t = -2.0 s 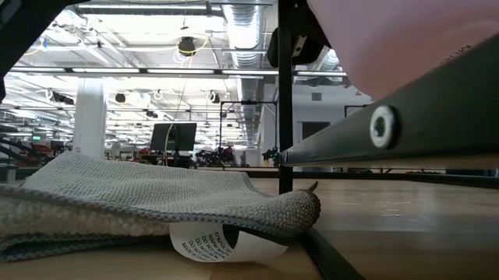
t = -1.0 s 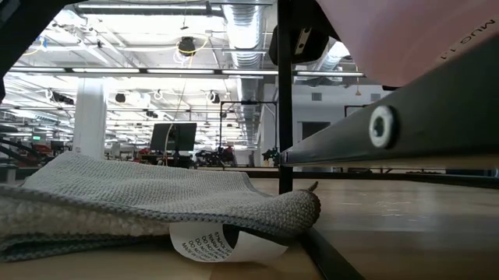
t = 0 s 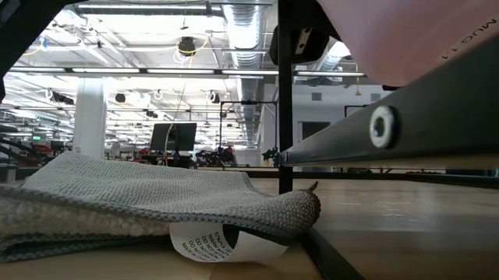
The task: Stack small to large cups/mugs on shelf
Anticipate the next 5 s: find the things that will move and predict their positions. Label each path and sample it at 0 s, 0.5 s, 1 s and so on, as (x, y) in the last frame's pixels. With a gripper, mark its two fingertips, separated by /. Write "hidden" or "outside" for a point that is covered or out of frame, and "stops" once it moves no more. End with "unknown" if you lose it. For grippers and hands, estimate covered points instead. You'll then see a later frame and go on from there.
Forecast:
pink plastic mug: (423, 16) (433, 8) (409, 2) (347, 52) (311, 104) (317, 116) (331, 120) (330, 131) (330, 145) (331, 149) (335, 148)
robot's left gripper: (366, 55)/(366, 55) (383, 47)/(383, 47) (377, 24)/(377, 24) (324, 78)/(324, 78) (297, 113)/(297, 113) (286, 140)/(286, 140) (315, 133)/(315, 133) (315, 140)/(315, 140) (310, 152)/(310, 152) (309, 157)/(310, 157) (316, 154)/(318, 154)

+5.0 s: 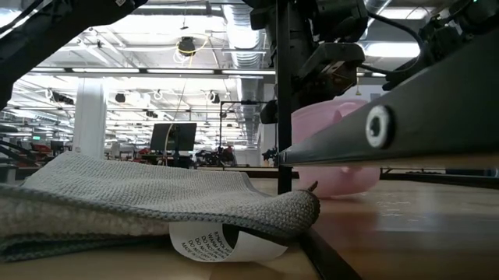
robot's left gripper: (316, 154)/(318, 154) (316, 154)/(318, 153) (323, 152)/(330, 149) (317, 144)/(337, 131) (311, 63)/(326, 39) outside outside outside outside (137, 35)/(142, 28) (128, 69)/(133, 65)

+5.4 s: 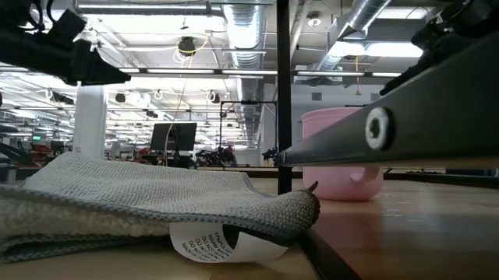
robot's left gripper: (125, 80)/(131, 78) (121, 92)/(127, 91) stops
robot's right gripper: (387, 97)/(381, 104) (383, 95)/(378, 104) (379, 53)/(372, 72) (401, 12)/(383, 33) (391, 19)/(371, 42) (378, 35)/(355, 61) (364, 71)/(343, 94) (340, 95)/(323, 115) (331, 133)/(316, 147) (330, 149)/(315, 161) (326, 148)/(317, 162)

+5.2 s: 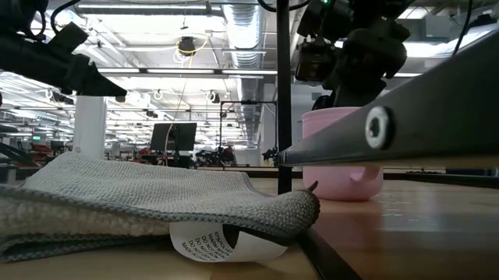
pink plastic mug: (342, 154) (342, 154) (342, 154) (342, 154) (342, 154) (342, 152) (340, 145) (344, 141) (356, 115) (378, 75) (400, 35)
robot's right gripper: (326, 147)/(315, 161) (322, 145)/(311, 159) (319, 146)/(309, 158) (319, 146)/(309, 158) (317, 148)/(311, 157) (315, 152)/(313, 154) (314, 153)/(314, 153) (318, 153)/(318, 153) (323, 121)/(323, 121) (337, 82)/(337, 82) (355, 59)/(355, 59)

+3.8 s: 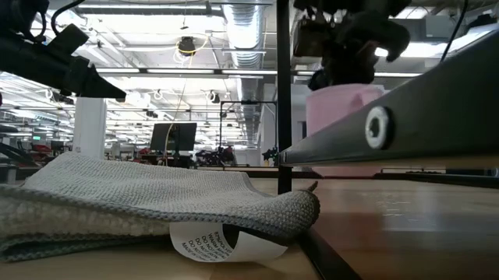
pink plastic mug: (348, 131) (369, 91) (391, 51) (418, 30) (441, 42) (450, 50) (454, 52) (458, 54) (462, 56) stops
robot's right gripper: (322, 137)/(322, 137) (330, 97)/(330, 97) (353, 72)/(353, 72) (359, 47)/(359, 47) (369, 74)/(369, 74) (377, 76)/(377, 76) (382, 73)/(379, 76) (382, 73)/(379, 76) (389, 71)/(384, 75) (390, 70)/(383, 75) (392, 67)/(381, 77)

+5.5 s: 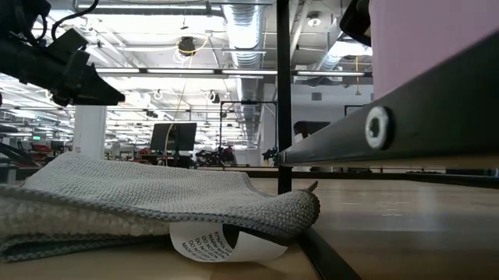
robot's right gripper: (396, 61)/(375, 79) (393, 53)/(370, 74) (393, 55)/(370, 75) (383, 53)/(364, 72) (390, 1)/(369, 28) outside outside outside (419, 33)/(423, 35) (423, 29)/(429, 31) (410, 28)/(416, 28)

